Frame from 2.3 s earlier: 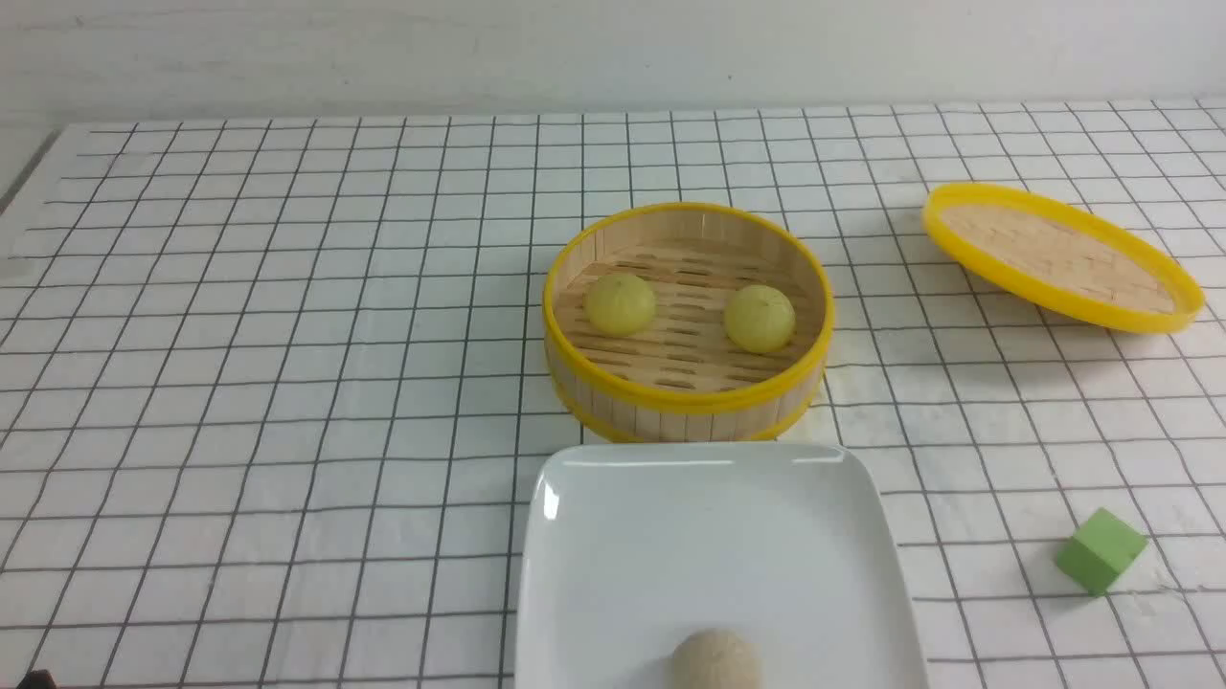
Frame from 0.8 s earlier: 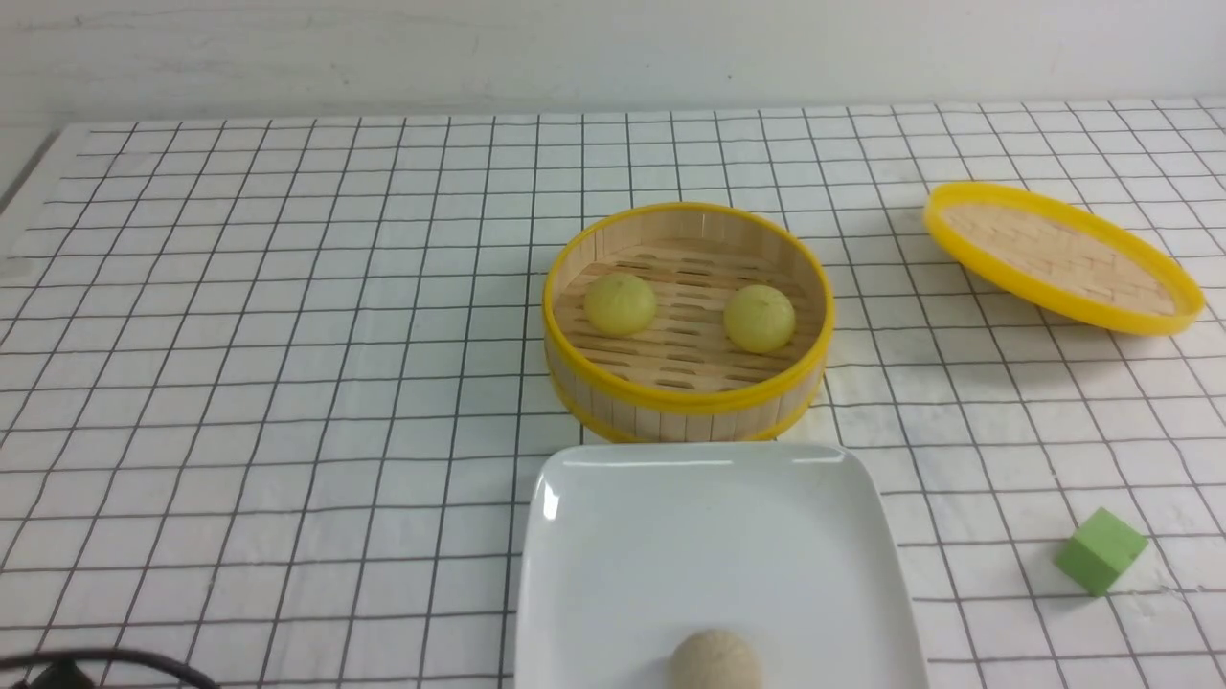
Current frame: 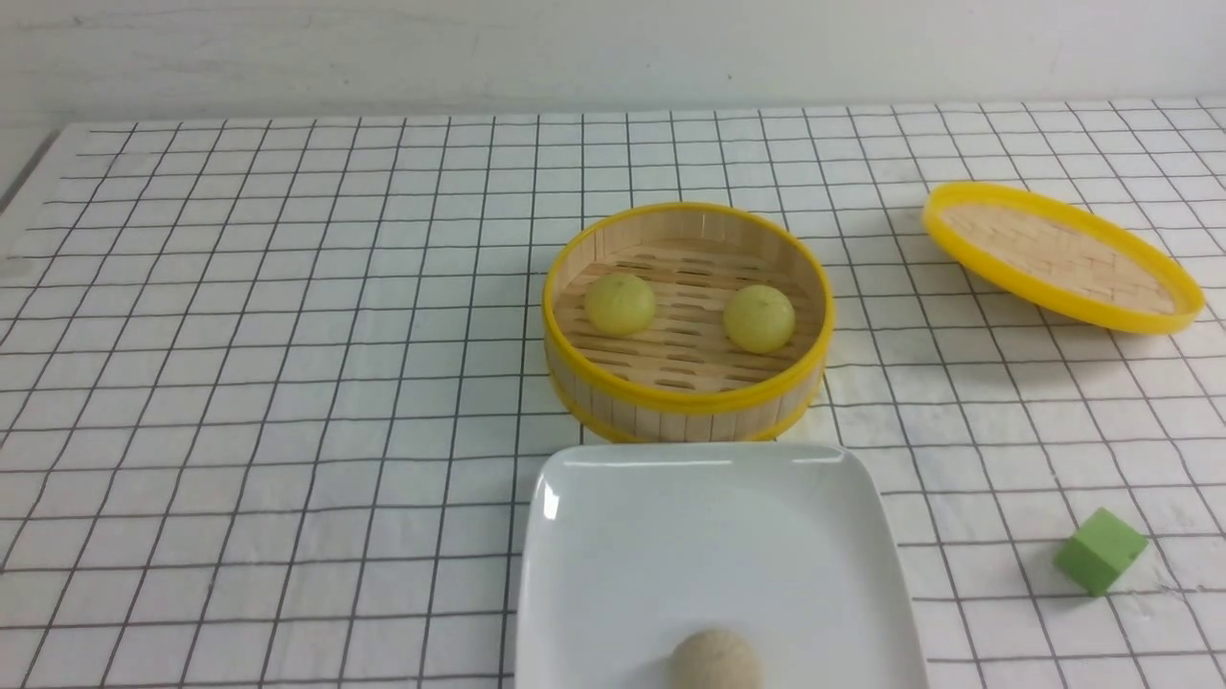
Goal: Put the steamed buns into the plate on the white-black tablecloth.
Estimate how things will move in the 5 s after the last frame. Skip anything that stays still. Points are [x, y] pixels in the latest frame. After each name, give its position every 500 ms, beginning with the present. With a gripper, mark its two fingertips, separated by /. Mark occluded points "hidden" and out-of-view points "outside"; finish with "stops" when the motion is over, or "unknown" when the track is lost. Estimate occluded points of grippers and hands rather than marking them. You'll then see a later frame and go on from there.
yellow steamed bun: [759, 318] [759, 318] [759, 318] [792, 398] [826, 479] [785, 588] stops
yellow steamed bun: [621, 304] [621, 304] [621, 304] [621, 304] [621, 304] [621, 304] [621, 304] [621, 304] [621, 304] [596, 265] [565, 217]
robot's left gripper: outside outside outside outside outside outside outside [254, 605]/[254, 605] [467, 395]/[475, 394] [586, 280]/[646, 281] [620, 289]/[625, 289]
robot's right gripper: outside [1121, 647]/[1130, 647] [787, 403]/[823, 387] [731, 314]/[768, 298] [856, 269]/[861, 267] [753, 574]/[786, 552] [963, 459]/[975, 450] [1201, 618]/[1201, 618] [1215, 642]/[1217, 640] [1211, 635]/[1215, 632] [1208, 629]/[1216, 624]

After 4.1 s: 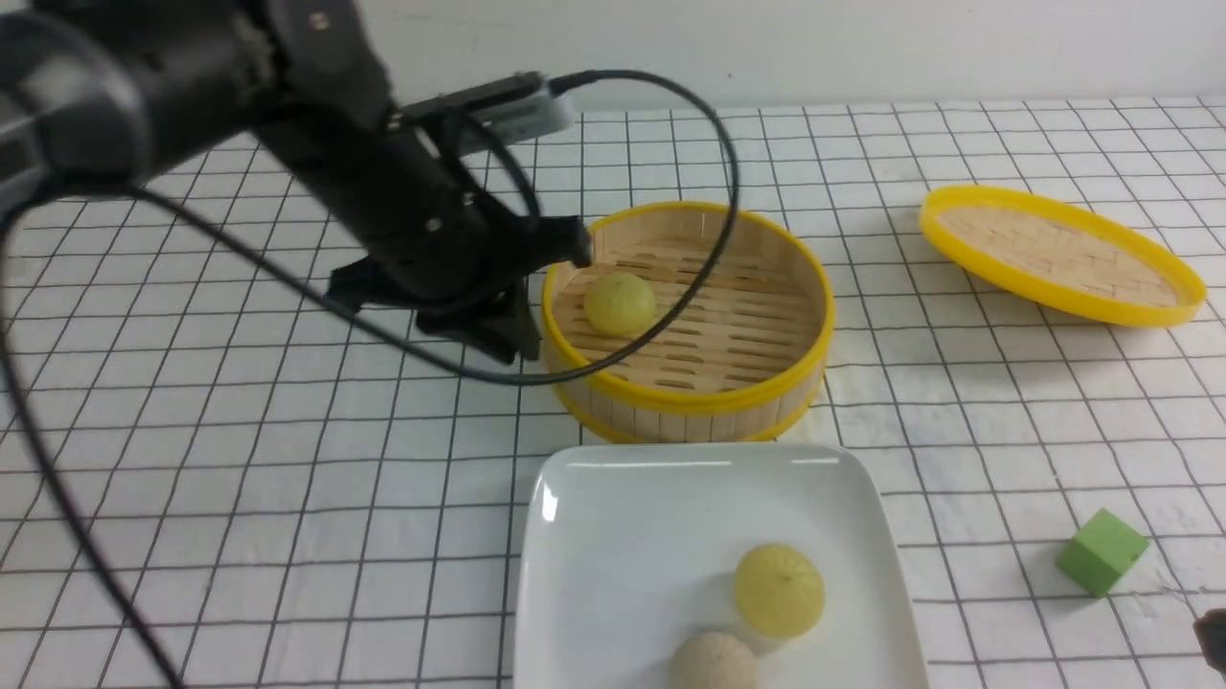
yellow steamed bun: [621, 304] [589, 256] [558, 207] [578, 287] [632, 453] [674, 587] stops
robot's left gripper: [513, 348]/[531, 345] [592, 277]/[651, 278] [612, 265]/[615, 265] [504, 235]/[508, 235] [641, 557]/[670, 565] [664, 513]/[730, 533] [670, 456]/[707, 470] [678, 457]/[686, 461] [677, 458]/[687, 462] [674, 459]/[685, 464] [653, 397]/[667, 403]
robot's right gripper: [1214, 641]/[1217, 639] [1209, 631]/[1214, 628] [1207, 629]/[1216, 623] [1207, 631]/[1219, 623] [1205, 633]/[1221, 621] outside outside outside outside outside outside

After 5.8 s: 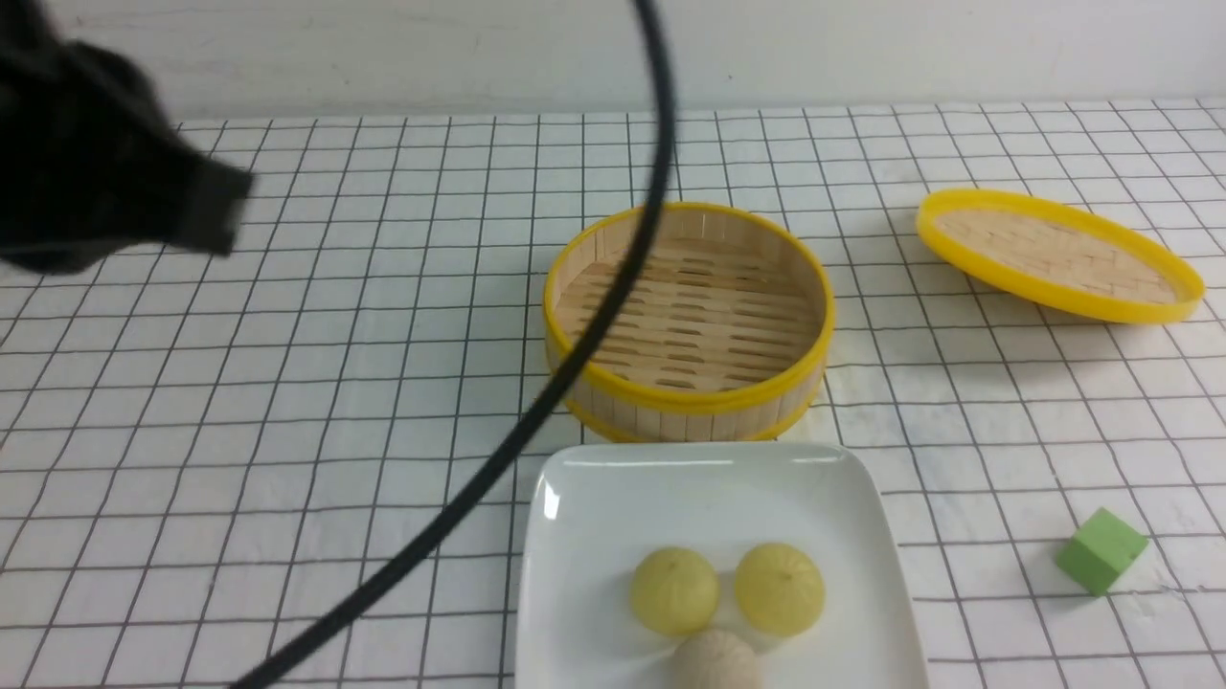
robot's left gripper: [162, 188]/[185, 195] [270, 514]/[270, 514] [341, 526]/[342, 527] [254, 523]/[257, 525] outside/[2, 653] outside outside stops

